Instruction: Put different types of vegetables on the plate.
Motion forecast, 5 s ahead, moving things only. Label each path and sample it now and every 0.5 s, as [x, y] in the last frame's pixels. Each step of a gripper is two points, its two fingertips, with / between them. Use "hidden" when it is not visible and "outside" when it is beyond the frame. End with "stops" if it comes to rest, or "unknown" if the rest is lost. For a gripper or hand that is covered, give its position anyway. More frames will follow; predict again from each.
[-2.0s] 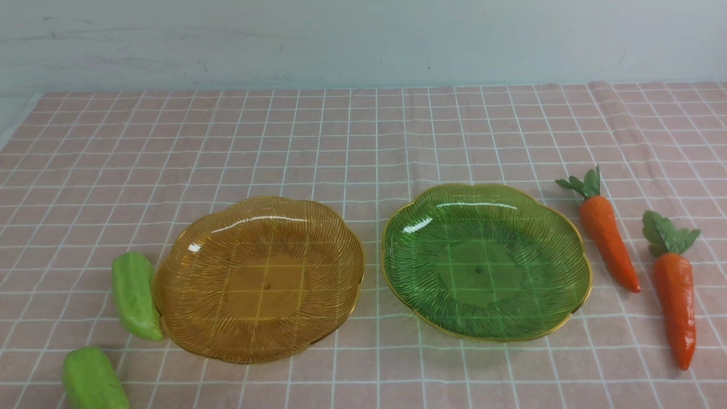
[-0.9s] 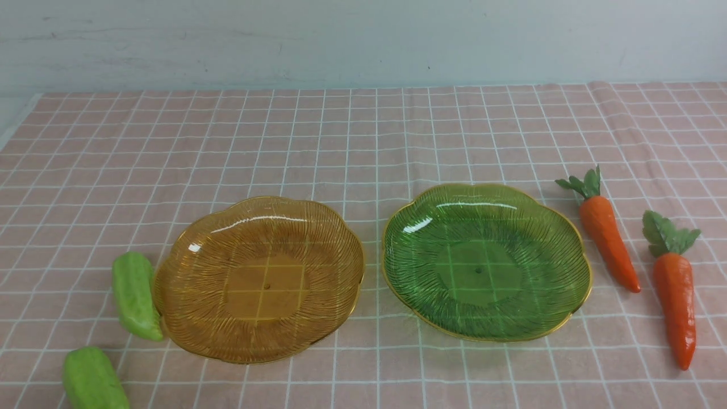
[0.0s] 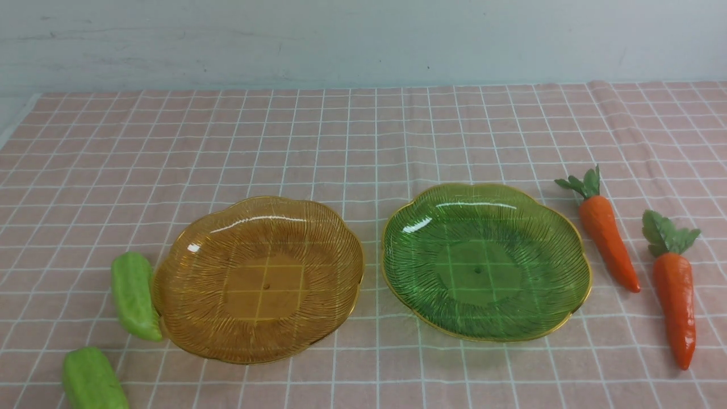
green bitter gourd: [97, 386] [97, 386] [97, 386] [97, 386] [89, 385] [171, 279] [241, 303] [245, 298] stops
green bitter gourd: [136, 297] [136, 297] [136, 297] [136, 297] [136, 297] [136, 297] [136, 297] [136, 297] [136, 297] [172, 292] [231, 284]
robot's left gripper: outside [92, 315]/[92, 315] [36, 377]/[36, 377] [69, 377]/[114, 359] [76, 407]/[124, 384] [172, 255]/[200, 245] [222, 279]/[262, 269] [106, 255]/[120, 252] [103, 251]/[132, 244] [113, 280]/[154, 268] [150, 182]/[177, 178]
robot's right gripper: outside outside outside [726, 289]/[726, 289] [718, 298]/[718, 298] [717, 287]/[717, 287] [716, 289]/[716, 289] [713, 301]/[713, 301] [713, 300]/[713, 300] [714, 300]/[714, 300] outside

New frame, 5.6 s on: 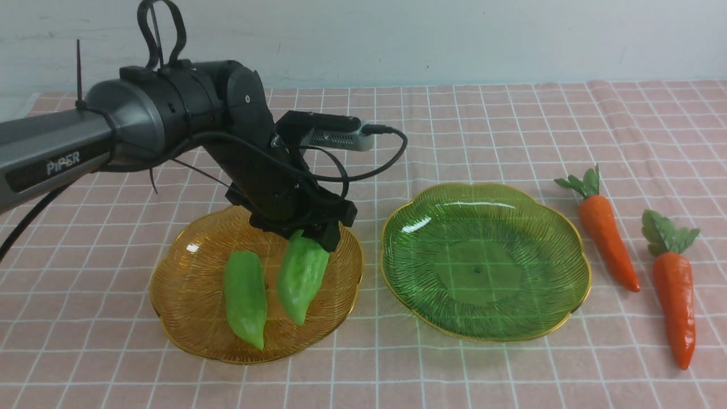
orange carrot with leaves: [674, 285] [674, 285] [678, 270] [605, 233] [467, 231] [448, 251] stops
orange carrot with leaves: [603, 228] [603, 228] [603, 228] [603, 228] [603, 228] [603, 228] [609, 201] [581, 195] [495, 250] [499, 256] [499, 256]
robot's left gripper: [313, 240]/[343, 246] [294, 237]/[332, 247] [242, 174]/[242, 174] [163, 285]/[163, 285] [155, 292]/[155, 292] [154, 293]/[154, 293] [151, 299]/[151, 299] [153, 295]/[153, 295] [150, 301]/[150, 301] [157, 284]/[157, 284] [148, 280]/[148, 280]
robot's right gripper: outside [708, 276]/outside [667, 313]/[704, 323] [558, 209]/[578, 214] [469, 220]/[511, 219] [585, 230]/[630, 231] [575, 174]/[600, 177] [491, 222]/[529, 222] [522, 147]/[561, 146] outside outside

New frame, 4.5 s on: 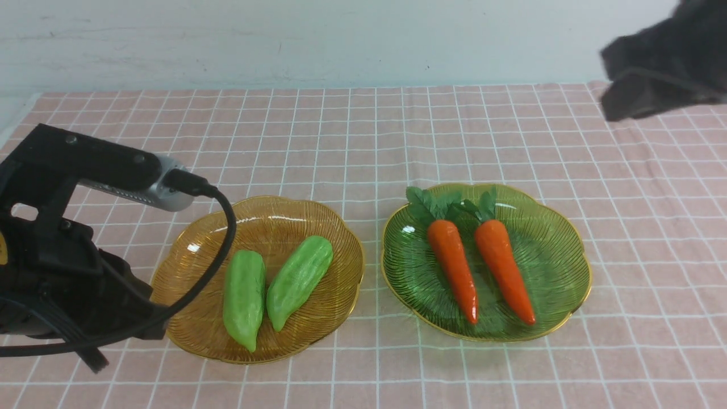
robot's left gripper: [157, 284]/[157, 284] [148, 280]/[148, 280] [33, 341]/[33, 341] outside [10, 350]/[10, 350] outside stops

